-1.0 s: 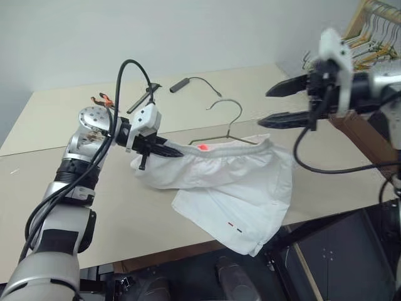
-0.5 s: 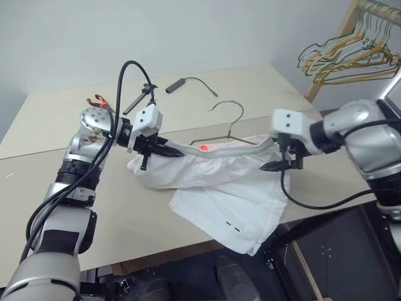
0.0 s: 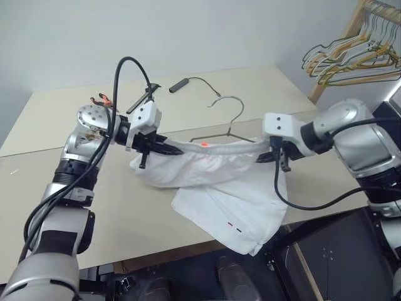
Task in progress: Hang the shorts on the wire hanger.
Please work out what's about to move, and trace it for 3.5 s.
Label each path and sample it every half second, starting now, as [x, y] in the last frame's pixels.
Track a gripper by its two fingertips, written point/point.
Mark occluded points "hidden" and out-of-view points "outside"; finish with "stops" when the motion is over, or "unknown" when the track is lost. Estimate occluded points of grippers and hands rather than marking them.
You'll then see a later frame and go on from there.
white shorts: [224, 184] [223, 180] [223, 180] [292, 167] [357, 160] [359, 164] [355, 171] [354, 171]
wire hanger: [227, 130] [239, 122] [266, 127] [372, 135] hidden hidden hidden hidden
left gripper: [183, 150]/[184, 153] [186, 119]/[186, 141] [181, 44]/[195, 75] [214, 56]/[234, 83] [215, 68]/[236, 92] [214, 68]/[234, 95] [216, 71]/[236, 98] [216, 72]/[236, 100]
right gripper: [257, 158]/[256, 161] [263, 166]/[262, 168] [271, 178]/[269, 181] [336, 179]/[335, 182] outside outside outside outside

